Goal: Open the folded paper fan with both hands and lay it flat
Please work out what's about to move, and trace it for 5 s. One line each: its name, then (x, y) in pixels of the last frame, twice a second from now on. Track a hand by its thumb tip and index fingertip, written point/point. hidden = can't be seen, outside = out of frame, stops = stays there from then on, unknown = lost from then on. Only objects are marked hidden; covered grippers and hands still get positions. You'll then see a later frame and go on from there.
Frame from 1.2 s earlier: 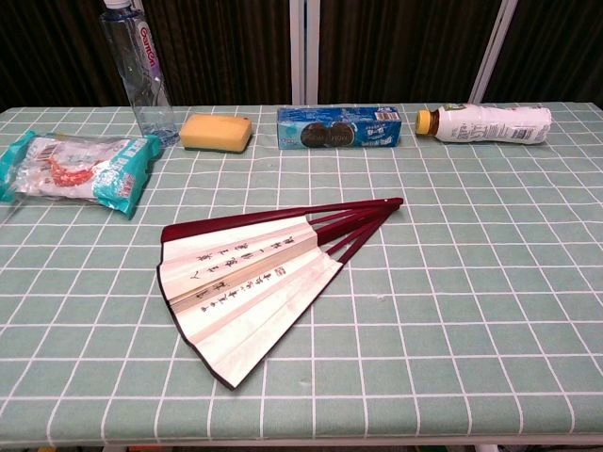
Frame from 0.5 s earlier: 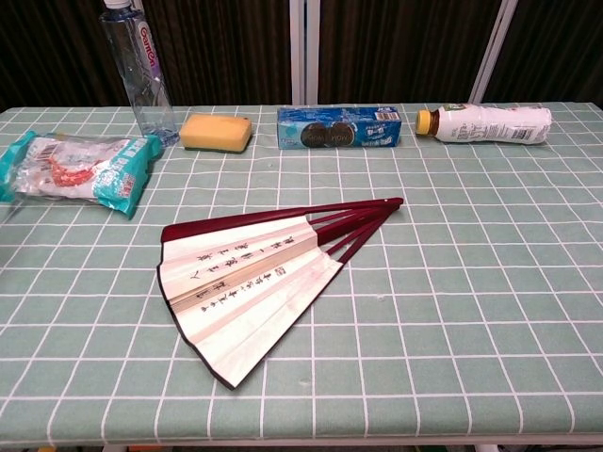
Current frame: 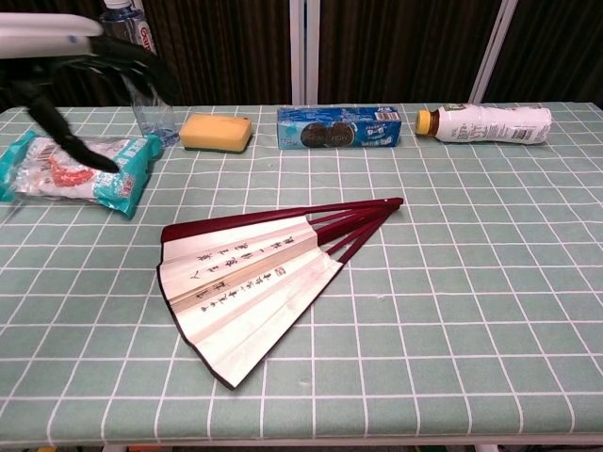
paper folding fan with dark red ribs: (260, 275) (260, 275) (260, 275) (260, 275) (258, 279) (236, 259) (195, 167) (162, 60) (175, 53) (205, 54) (237, 65)
left robot hand: (118, 169)/(176, 100) (225, 203)/(264, 154) (261, 228)/(288, 189) (269, 236)/(291, 203) (275, 237)/(289, 210) (268, 203)/(270, 178) (234, 103)/(228, 87) (199, 5)/(192, 0) outside outside outside
right robot hand: outside outside outside outside outside outside outside (521, 186)/(457, 121) (369, 156)/(335, 105) (315, 109)/(314, 78) (366, 48)/(364, 38)

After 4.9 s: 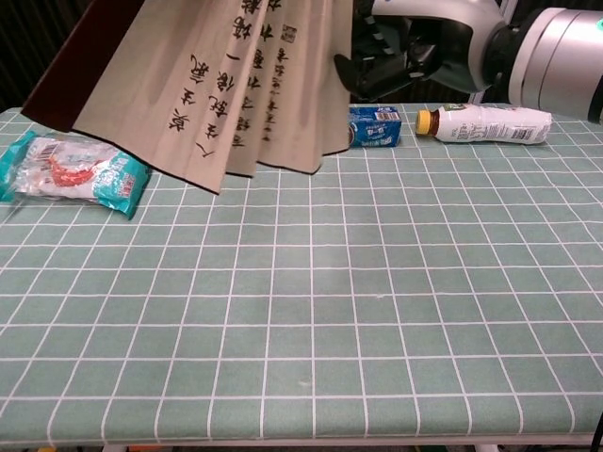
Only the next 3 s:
paper folding fan with dark red ribs: (224, 61) (285, 82) (325, 108) (344, 147) (344, 196) (344, 228) (344, 228)
left robot hand: outside (194, 77)/(160, 45) (199, 126)/(165, 102) (211, 176)/(209, 153) (210, 244)/(267, 182) (185, 235)/(255, 141) (72, 119)/(87, 36)
right robot hand: (337, 58)/(334, 45) (453, 28)/(452, 24) (513, 49)/(510, 41) (552, 98)/(540, 86) (569, 163)/(533, 138) (575, 232)/(529, 135) outside

